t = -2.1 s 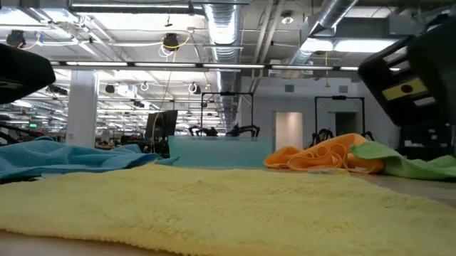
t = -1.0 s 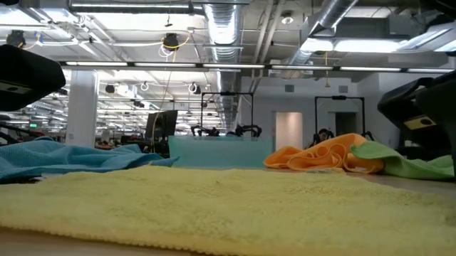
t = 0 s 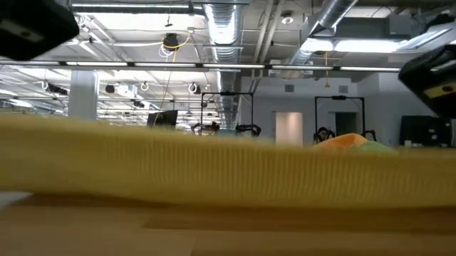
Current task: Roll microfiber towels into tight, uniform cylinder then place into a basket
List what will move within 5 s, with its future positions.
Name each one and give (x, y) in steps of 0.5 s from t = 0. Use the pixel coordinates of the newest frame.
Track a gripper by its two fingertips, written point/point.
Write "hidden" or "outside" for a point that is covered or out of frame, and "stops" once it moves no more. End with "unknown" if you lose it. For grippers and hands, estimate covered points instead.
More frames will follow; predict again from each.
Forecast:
yellow microfiber towel: (227, 171) (229, 159) (232, 148) (253, 164) (255, 171) (259, 176) (259, 179) (258, 182) (275, 182) (290, 181) (292, 178)
robot's left gripper: outside outside (111, 49)/(110, 49) (147, 108)/(147, 109) (145, 119)/(145, 119) (157, 117)/(156, 120) (168, 109)/(163, 110) (168, 139)/(163, 142) (158, 178)/(154, 184) (189, 170)/(187, 176) (224, 151)/(223, 155)
robot's right gripper: outside outside (429, 92)/(428, 92) (392, 140)/(391, 140) (371, 141)/(371, 141) (368, 142)/(368, 142) (358, 144)/(358, 142) (383, 150)/(377, 143) (395, 137)/(388, 132) (390, 136)/(385, 132) (396, 135)/(391, 132)

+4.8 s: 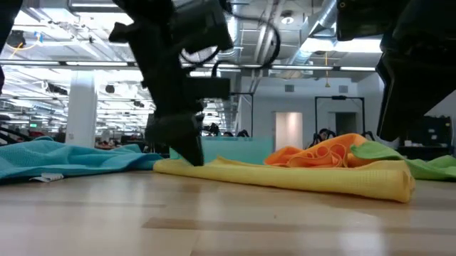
yellow microfiber towel: (292, 178) (292, 178) (291, 179) (279, 183) (239, 188) (178, 189) (153, 190) (153, 190) (153, 190) (185, 191) (258, 199)
robot's left gripper: (205, 162)/(204, 167) (286, 116)/(290, 117) (300, 173)/(308, 175) (239, 215)/(233, 223) (134, 180)/(111, 189) (165, 107)/(155, 118) (151, 127)/(144, 135) (181, 112)/(179, 114) (191, 144)/(191, 146) (210, 176)/(211, 179) (247, 169)/(249, 173)
robot's right gripper: (389, 136)/(385, 133) (422, 134)/(416, 131) (423, 133)/(418, 129) (421, 133)/(416, 130) (403, 129)/(400, 125) (375, 127)/(375, 124) (382, 126)/(381, 123) (370, 125)/(370, 121) (358, 126)/(360, 122) (354, 127)/(356, 123) (339, 125)/(340, 120)

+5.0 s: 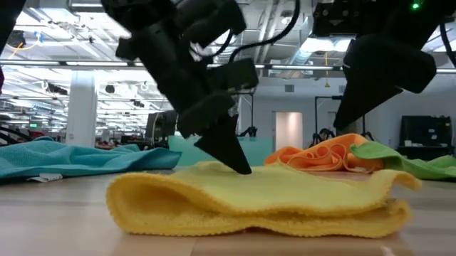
yellow microfiber towel: (258, 199) (258, 199) (258, 199) (258, 199) (258, 199) (258, 199) (260, 198) (255, 197) (265, 168) (272, 117) (275, 121)
robot's left gripper: (247, 169)/(249, 173) (223, 107)/(221, 113) (165, 73)/(151, 77) (159, 72)/(123, 68) (150, 131)/(96, 150) (157, 184)/(102, 213) (162, 197)/(113, 226) (152, 206)/(141, 212) (159, 156)/(159, 156) (129, 58)/(129, 58) (183, 71)/(183, 71)
robot's right gripper: (339, 125)/(340, 120) (361, 118)/(358, 112) (390, 109)/(373, 105) (412, 54)/(360, 64) outside/(352, 68) outside/(351, 147) (425, 222)/(345, 193) (376, 215)/(360, 209) (399, 192)/(395, 192) (449, 10)/(438, 15) (350, 68)/(348, 68)

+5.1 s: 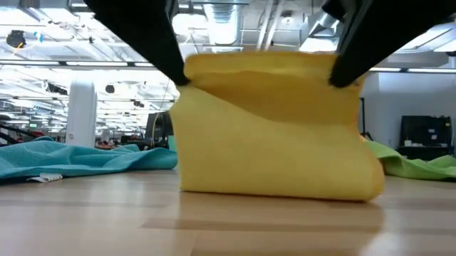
yellow microfiber towel: (274, 132) (274, 148) (272, 155) (274, 159) (272, 154) (265, 155) (264, 156) (262, 169) (229, 172) (219, 174) (212, 175)
robot's left gripper: (184, 83)/(184, 83) (202, 112)/(202, 112) (203, 125)/(203, 125) (185, 127)/(187, 130) (180, 115)/(179, 120) (228, 126)/(230, 131) (226, 164)/(229, 169) (213, 177)/(213, 182) (173, 173)/(167, 182) (147, 115)/(134, 121) (119, 103)/(84, 109)
robot's right gripper: (336, 78)/(336, 78) (318, 130)/(317, 129) (308, 137)/(308, 137) (296, 140)/(296, 139) (284, 115)/(284, 115) (273, 120)/(273, 120) (271, 125)/(273, 123) (273, 110)/(278, 108) (332, 51)/(327, 53) (367, 97)/(346, 91) (328, 114)/(309, 102)

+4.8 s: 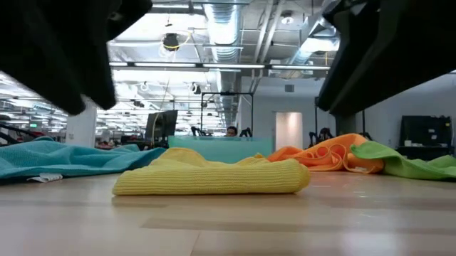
yellow microfiber towel: (212, 175) (212, 175) (212, 175) (212, 175) (212, 175) (212, 175) (210, 176) (201, 177) (207, 181) (213, 175) (209, 160)
robot's left gripper: (110, 105)/(83, 109) (137, 118)/(101, 131) (151, 150)/(126, 171) (150, 171)/(128, 195) (151, 174)/(130, 198) (143, 186)/(128, 201) (124, 199)/(122, 200) (96, 178)/(95, 178) (77, 184)/(76, 183) (85, 175)/(85, 174) (17, 150)/(16, 149)
robot's right gripper: (337, 109)/(321, 101) (315, 129)/(284, 112) (294, 149)/(270, 135) (286, 153)/(265, 141) (295, 186)/(268, 166) (290, 213)/(272, 194) (280, 200)/(279, 199) (294, 197)/(291, 196) (330, 187)/(326, 187) (334, 182)/(333, 183) (425, 97)/(419, 100)

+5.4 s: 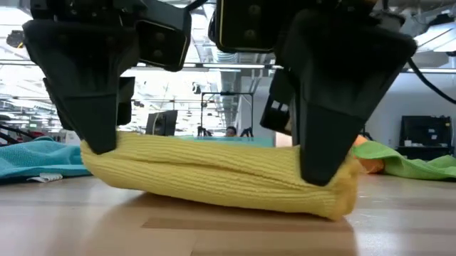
yellow microfiber towel: (222, 175) (212, 178) (219, 181) (217, 182) (212, 182) (212, 182) (212, 182) (212, 182) (212, 181) (239, 151) (256, 164)
robot's left gripper: (81, 164)/(81, 163) (90, 170)/(90, 170) (82, 183)/(80, 180) (42, 154)/(11, 156) (126, 147)/(113, 151) (124, 165)/(110, 172) (123, 152)/(108, 160) (143, 178)/(96, 205) (131, 212)/(121, 220) (55, 124)/(51, 120) (127, 168)/(127, 166)
robot's right gripper: (374, 178)/(371, 179) (317, 189)/(316, 190) (320, 196)/(320, 197) (304, 192)/(304, 193) (295, 190)/(295, 190) (296, 187)/(296, 188) (297, 187)/(297, 188) (297, 187)/(297, 188) (309, 188)/(308, 189) outside outside

